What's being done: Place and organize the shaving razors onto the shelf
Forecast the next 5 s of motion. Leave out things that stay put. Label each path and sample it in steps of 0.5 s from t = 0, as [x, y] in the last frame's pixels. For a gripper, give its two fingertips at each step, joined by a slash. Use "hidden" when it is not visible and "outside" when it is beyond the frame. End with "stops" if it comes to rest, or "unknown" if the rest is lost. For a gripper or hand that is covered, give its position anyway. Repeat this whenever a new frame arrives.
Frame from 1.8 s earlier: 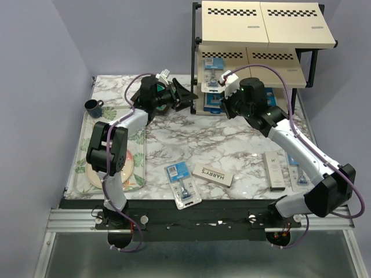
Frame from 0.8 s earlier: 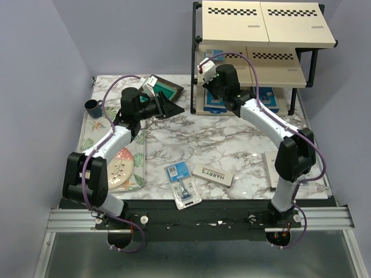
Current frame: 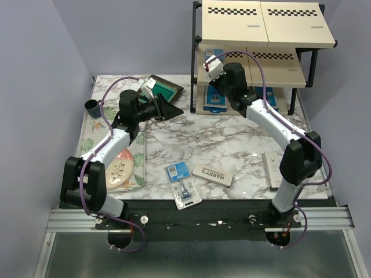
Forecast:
blue razor blister pack: [183, 185] [183, 185] [183, 185] [183, 185] [181, 184] [190, 134] [208, 113] [215, 119] [215, 120] [215, 116] [216, 115]
robot's left gripper: [179, 111]/[183, 111] [173, 117]/[180, 116] [152, 123]/[163, 119] [126, 121]/[137, 114] [123, 132]/[132, 123] [135, 123]/[145, 117] [181, 116]/[189, 121] [202, 123]/[208, 128] [213, 127]/[213, 127] [208, 118]/[208, 118] [210, 119]/[210, 119]
robot's right gripper: [220, 81]/[220, 81] [218, 93]/[226, 85] [198, 166]/[206, 157] [180, 191]/[188, 184] [180, 183]/[184, 181] [174, 137]/[174, 137] [214, 115]/[214, 115] [217, 120]/[217, 120] [216, 127]/[222, 127] [222, 145]/[228, 141] [224, 142]/[224, 140]

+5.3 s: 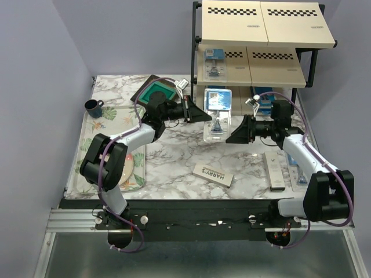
blue razor blister pack: [217, 115] [217, 116] [221, 112] [234, 93] [244, 80] [248, 75] [247, 74] [248, 74] [250, 74] stops
robot's left gripper: [212, 117]/[212, 117] [212, 117]/[212, 117] [212, 117]/[212, 117] [199, 108]/[201, 108] [194, 110]/[196, 111] [193, 113]/[195, 114] [195, 117]/[197, 119] [195, 117]/[197, 119] [195, 118]/[197, 120] stops
robot's right gripper: [226, 140]/[226, 139] [225, 143]/[226, 143] [225, 139]/[225, 139] [240, 115]/[240, 115] [247, 99]/[247, 99] [253, 93]/[253, 93] [255, 87]/[254, 91] [258, 89]/[258, 90] [261, 89]/[260, 90] [264, 85]/[262, 90] [267, 83]/[264, 93]

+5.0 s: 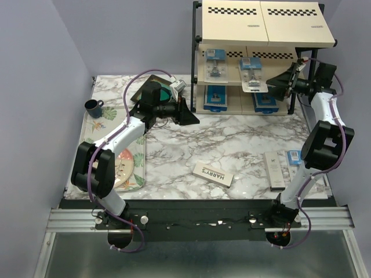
blue razor blister pack: [252, 75] [252, 75] [252, 75] [252, 74] [251, 73] [249, 71] [248, 70] [248, 66] stops
robot's left gripper: [198, 119]/[200, 121] [197, 118]/[199, 120] [193, 117]/[196, 118] [190, 117]/[192, 118] [189, 117]/[192, 119] [189, 118]/[192, 119] [189, 119]/[191, 121] [188, 120]/[190, 121] [187, 121]/[190, 123] [186, 121]/[191, 124] [187, 123]/[192, 125]
robot's right gripper: [267, 82]/[264, 93] [265, 98]/[266, 101] [259, 97]/[259, 97] [262, 98]/[262, 98] [259, 96]/[259, 96] [252, 93]/[252, 93] [248, 91]/[248, 91] [248, 86]/[248, 86] [249, 90]/[249, 90] [287, 136]/[299, 139] [294, 164]/[304, 164]

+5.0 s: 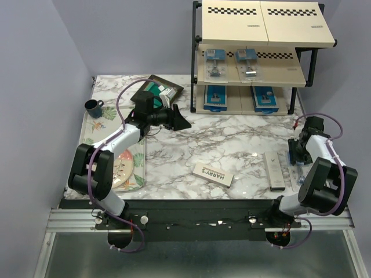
blue razor blister pack: [301, 171] [297, 162] [271, 141] [236, 136] [228, 127] [219, 122] [211, 124] [213, 124] [227, 117] [262, 100] [282, 90]
robot's left gripper: [187, 124]/[192, 125] [188, 122]/[192, 124] [199, 114]/[207, 118] [218, 112]/[225, 118] [226, 118]/[226, 118] [208, 112]/[208, 112] [205, 117]/[205, 118] [205, 118]/[205, 119] [203, 106]/[205, 108] [197, 97]/[201, 99] [197, 102]/[201, 103]
robot's right gripper: [294, 164]/[305, 164] [301, 168]/[301, 168] [266, 136]/[266, 136] [237, 133]/[237, 133] [231, 127]/[231, 127] [236, 129]/[249, 117] [227, 143]/[236, 134] [226, 144]/[228, 142] [239, 136]/[239, 136] [268, 120]/[269, 121] [284, 107]/[284, 107]

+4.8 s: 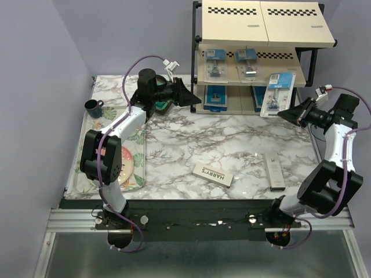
blue razor blister pack: [278, 94] [288, 83] [287, 78] [288, 76] [286, 75] [285, 76] [285, 76] [285, 76] [285, 74] [286, 68] [286, 67]
robot's left gripper: [198, 99]/[201, 100] [197, 106]/[202, 108] [195, 123]/[201, 128] [197, 133]/[204, 141] [197, 135]/[204, 144] [198, 136]/[204, 145] [199, 133]/[206, 142] [191, 128]/[202, 137] stops
robot's right gripper: [279, 113]/[279, 114] [289, 101]/[289, 101] [289, 96]/[289, 97] [292, 90]/[291, 91] [290, 91]/[290, 92] [292, 86]/[289, 93] [292, 89]/[289, 99] [278, 103]/[278, 103] [282, 96]/[282, 96] [289, 88]/[289, 88] [293, 88]/[293, 88]

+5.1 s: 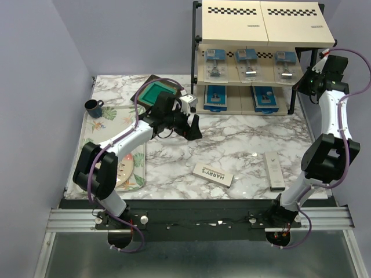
white Harry's razor box: [213, 175] [213, 175] [213, 175] [213, 175] [213, 175] [213, 175] [212, 173] [209, 158] [231, 62] [275, 18] [300, 12]
robot's left gripper: [191, 128]/[202, 136] [192, 127]/[203, 135] [192, 127]/[203, 135] [192, 127]/[203, 135] [184, 136]/[195, 146] [157, 128]/[172, 137] [134, 133]/[151, 136] [133, 132]/[150, 135] [137, 124]/[153, 125] [139, 123]/[154, 124] [140, 123]/[156, 124]
robot's right gripper: [293, 88]/[293, 88] [289, 82]/[289, 82] [288, 85]/[288, 85] [291, 84]/[291, 84] [254, 119]/[264, 117] [222, 179]/[227, 165] [217, 185]/[221, 168] [217, 171]/[221, 162] [218, 72]/[228, 65] [265, 25]/[279, 23] [295, 20]/[310, 21]

